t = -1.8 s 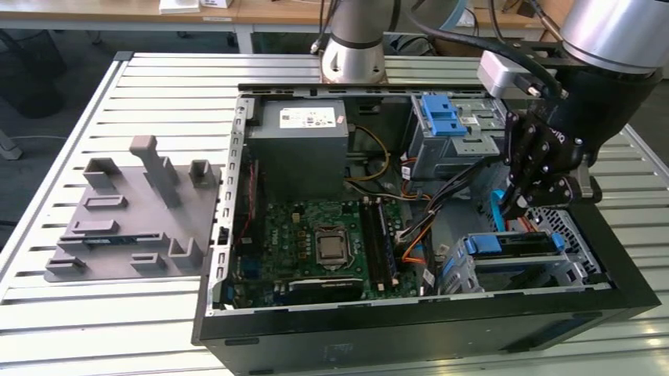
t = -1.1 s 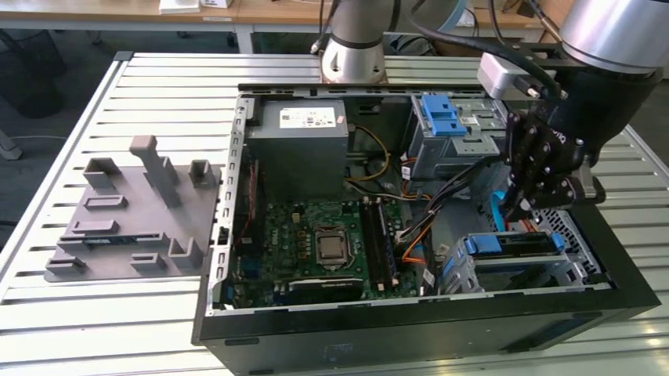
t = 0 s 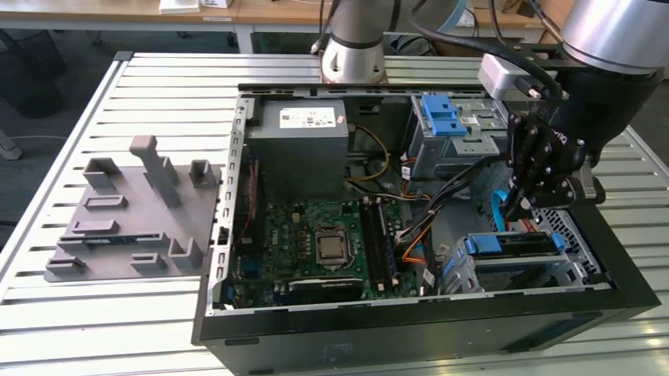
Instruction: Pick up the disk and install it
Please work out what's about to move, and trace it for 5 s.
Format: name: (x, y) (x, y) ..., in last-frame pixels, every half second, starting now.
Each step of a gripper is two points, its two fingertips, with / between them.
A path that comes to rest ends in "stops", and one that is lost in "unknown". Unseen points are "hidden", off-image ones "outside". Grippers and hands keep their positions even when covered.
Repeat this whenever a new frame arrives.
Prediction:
gripper: (515, 210)/(518, 214) (515, 214)/(517, 218) (517, 218)/(519, 222) (517, 219)/(519, 223) (516, 220)/(518, 224) (516, 223)/(518, 227) stops

